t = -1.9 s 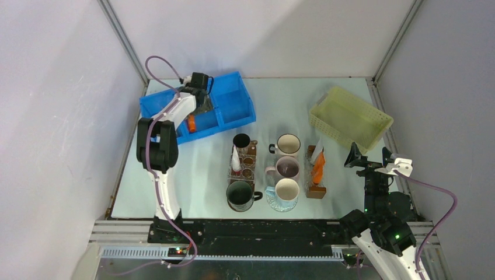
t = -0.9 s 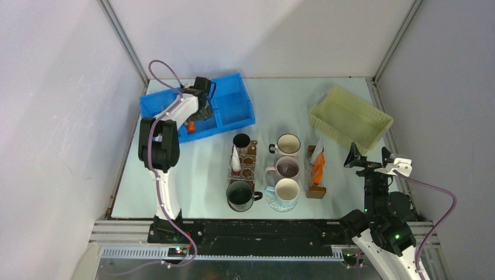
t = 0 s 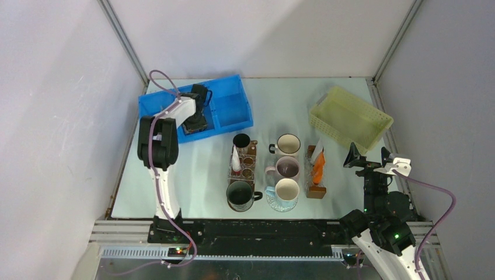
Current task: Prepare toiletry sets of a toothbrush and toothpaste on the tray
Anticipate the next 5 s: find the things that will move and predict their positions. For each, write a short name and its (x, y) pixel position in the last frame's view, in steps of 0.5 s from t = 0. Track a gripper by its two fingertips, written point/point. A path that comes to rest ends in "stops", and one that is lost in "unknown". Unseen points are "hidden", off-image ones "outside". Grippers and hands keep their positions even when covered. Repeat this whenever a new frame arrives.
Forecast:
orange toothpaste tube: hidden hidden (188, 123) (188, 123) (191, 122) (193, 121) (193, 121) (193, 120) (198, 105) (220, 91) (245, 91)
robot's left gripper: (189, 135)/(199, 132) (194, 132)/(200, 130) (185, 112)/(196, 109) (183, 124)/(192, 122) (189, 126)/(197, 124) (191, 125)/(199, 122) (194, 127)/(198, 125) (194, 126)/(198, 124) (197, 112)/(202, 110) (220, 105)/(225, 104) (247, 107)/(252, 108)
robot's right gripper: (354, 142)/(382, 146) (354, 142)/(382, 146) (353, 142)/(382, 146) (353, 142)/(382, 146) (353, 142)/(382, 146) (353, 142)/(382, 146) (353, 142)/(382, 146) (351, 142)/(380, 145) (342, 138)/(372, 135) (302, 136)/(324, 124) (267, 140)/(284, 122)

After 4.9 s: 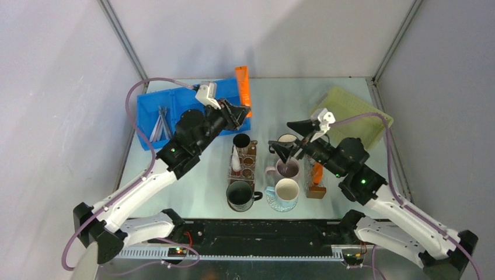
orange toothpaste tube: (244, 91) (260, 93) (266, 96) (267, 99) (268, 104) (271, 111) (273, 116) (276, 121) (275, 124) (268, 122) (245, 124)
robot's left gripper: (245, 107)/(249, 107) (262, 110)/(266, 111) (269, 114)/(273, 115) (270, 114)/(274, 116) (254, 112)/(274, 122) (220, 103)/(240, 112) (229, 103)/(243, 120) (245, 106)/(251, 130) (254, 116)/(255, 125) (252, 124)/(252, 124) (225, 124)/(225, 124)
robot's right gripper: (270, 140)/(287, 123) (260, 130)/(278, 113) (262, 123)/(278, 109) (266, 120)/(273, 114) (271, 123)/(278, 117) (281, 120)/(286, 115) (291, 122)/(294, 116) (294, 128)/(296, 121) (294, 130)/(295, 123) (293, 134)/(295, 125) (304, 137)/(321, 120)

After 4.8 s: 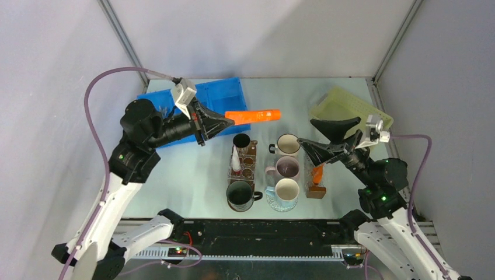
orange toothpaste tube: (253, 117) (229, 139) (224, 155) (228, 159) (232, 162) (233, 164) stops
robot's left gripper: (234, 120)/(234, 120) (212, 140)/(212, 140) (217, 154)/(217, 154) (227, 156)/(227, 156) (229, 158)/(229, 158) (230, 162)/(230, 162) (232, 166)/(232, 166) (233, 167)/(234, 167) (224, 168)/(240, 170) (218, 156)/(242, 155) (195, 170)/(218, 164)
robot's right gripper: (299, 136)/(311, 119) (319, 138)/(343, 127) (349, 138)/(378, 137) (358, 143)/(388, 146) (357, 143)/(387, 146) (355, 144)/(385, 146) stops

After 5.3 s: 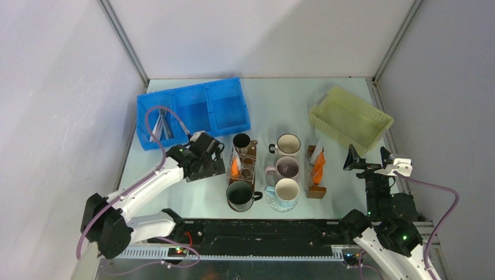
robot's left gripper: (198, 177)/(220, 172) (203, 179)/(224, 174) (203, 179)/(225, 174) (197, 176)/(219, 170) (169, 141)/(190, 131) (155, 122)/(166, 115) (159, 120)/(164, 116) (164, 125)/(168, 123) (166, 127)/(168, 126) (167, 128)/(169, 127) (163, 121)/(163, 121)

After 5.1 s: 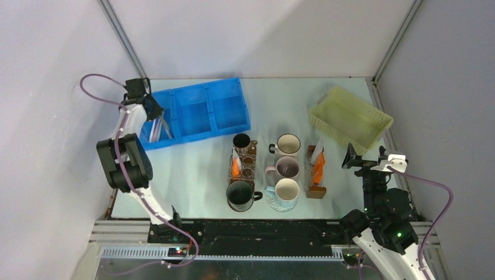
gray toothbrush: (163, 121) (178, 106) (197, 94) (232, 107) (263, 119) (285, 129) (294, 133) (293, 130) (290, 127) (289, 128) (289, 133)
robot's left gripper: (160, 115)/(160, 115) (164, 105)/(164, 105) (200, 100)/(200, 100) (234, 112)/(234, 112) (264, 129)/(264, 129) (286, 134)/(286, 134) (293, 139)/(293, 139) (276, 122)/(293, 143) (227, 113)/(250, 124) (184, 126)/(209, 127) (174, 132)/(198, 130)
robot's right gripper: (351, 143)/(380, 145) (349, 143)/(378, 145) (344, 144)/(373, 143) (336, 145)/(364, 140) (320, 139)/(341, 128) (296, 131)/(309, 120) (291, 124)/(294, 121) (291, 118)/(292, 117) (292, 108)/(292, 108) (287, 118)/(287, 118) (286, 128)/(289, 127)

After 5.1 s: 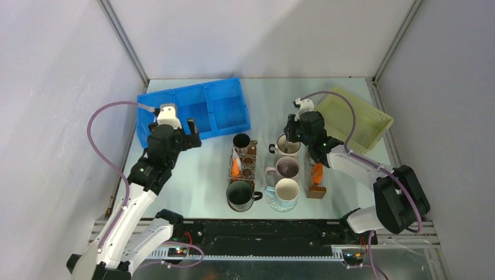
white toothbrush: hidden hidden (164, 125) (164, 125) (164, 125) (163, 121) (162, 118) (162, 101) (195, 93) (233, 106) (259, 115)
robot's left gripper: (173, 133)/(197, 130) (161, 132)/(185, 126) (149, 128)/(167, 119) (154, 120)/(164, 114) (163, 129)/(168, 126) (168, 127)/(169, 127) (161, 116)/(161, 116) (160, 99)/(161, 98) (196, 92)/(197, 92) (236, 107)/(236, 107) (272, 126)/(272, 126)
robot's right gripper: (285, 128)/(290, 128) (286, 122)/(304, 119) (307, 121)/(330, 119) (326, 127)/(353, 126) (332, 130)/(360, 130) (337, 131)/(365, 132) (340, 132)/(368, 133) (342, 133)/(370, 133) (338, 135)/(366, 133) (315, 137)/(339, 127) (294, 131)/(311, 117)

